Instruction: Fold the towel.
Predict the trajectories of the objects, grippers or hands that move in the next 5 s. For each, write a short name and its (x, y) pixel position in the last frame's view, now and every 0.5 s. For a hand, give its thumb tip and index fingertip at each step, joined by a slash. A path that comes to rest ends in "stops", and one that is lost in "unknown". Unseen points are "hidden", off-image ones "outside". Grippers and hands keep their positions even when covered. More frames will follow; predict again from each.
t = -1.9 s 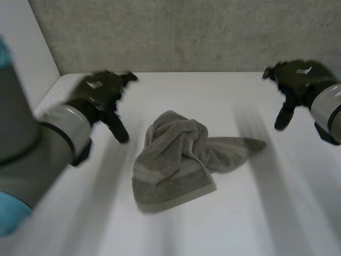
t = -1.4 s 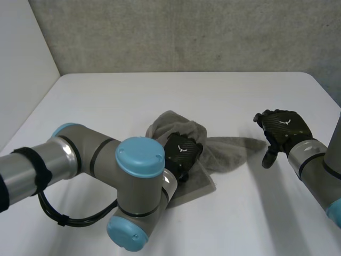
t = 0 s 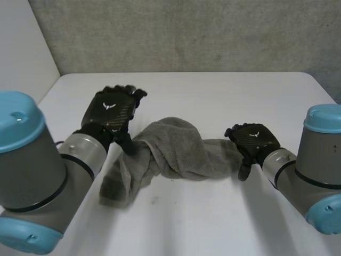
gray towel: (169, 157) (170, 158) (172, 152) (184, 146) (200, 149) (202, 160) (202, 162) (201, 160) (202, 156) (209, 143) (207, 153)
left robot hand: (131, 151)/(145, 94) (128, 172)/(133, 145) (121, 166)/(126, 151) (106, 142)/(113, 131) (95, 123)/(105, 115) (110, 141)/(118, 134) (114, 145)/(121, 138) (114, 147)/(122, 140) (113, 145)/(121, 137) (107, 132)/(115, 123) (91, 142)/(101, 133)
right robot hand: (242, 178)/(226, 134) (241, 181)/(226, 137) (237, 152)/(227, 124) (248, 118)/(240, 102) (271, 114)/(262, 92) (280, 145)/(268, 114) (281, 190)/(263, 148) (271, 172)/(256, 136) (264, 148)/(254, 121) (281, 97)/(272, 80) (295, 112)/(282, 100)

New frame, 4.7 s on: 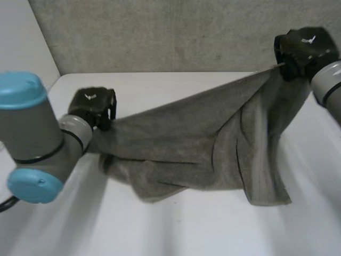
gray towel: (212, 137) (204, 163) (202, 166) (200, 170) (201, 169) (200, 173) (194, 48) (185, 74) (184, 133) (192, 151) (191, 145)
left robot hand: (105, 127)/(113, 118) (82, 151)/(93, 142) (92, 169)/(109, 151) (87, 172)/(99, 148) (86, 174)/(96, 160) (83, 172)/(96, 156) outside (84, 84)/(90, 71) (81, 153)/(92, 138) (88, 149)/(101, 132) (106, 128)/(117, 103)
right robot hand: (287, 76)/(280, 63) (300, 136)/(284, 125) (290, 143)/(277, 132) (288, 157)/(274, 146) (289, 153)/(276, 141) (307, 171)/(288, 157) outside (274, 86)/(262, 68) (288, 154)/(272, 138) (292, 146)/(276, 132) (273, 119)/(262, 95)

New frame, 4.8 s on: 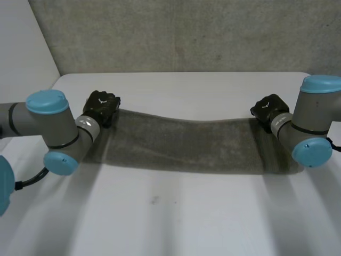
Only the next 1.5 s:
left robot hand: (107, 125)/(116, 111) (105, 132)/(120, 92) (101, 148)/(111, 97) (102, 151)/(112, 99)
right robot hand: (268, 131)/(257, 118) (281, 100)/(271, 60) (286, 177)/(271, 142) (297, 167)/(285, 146)

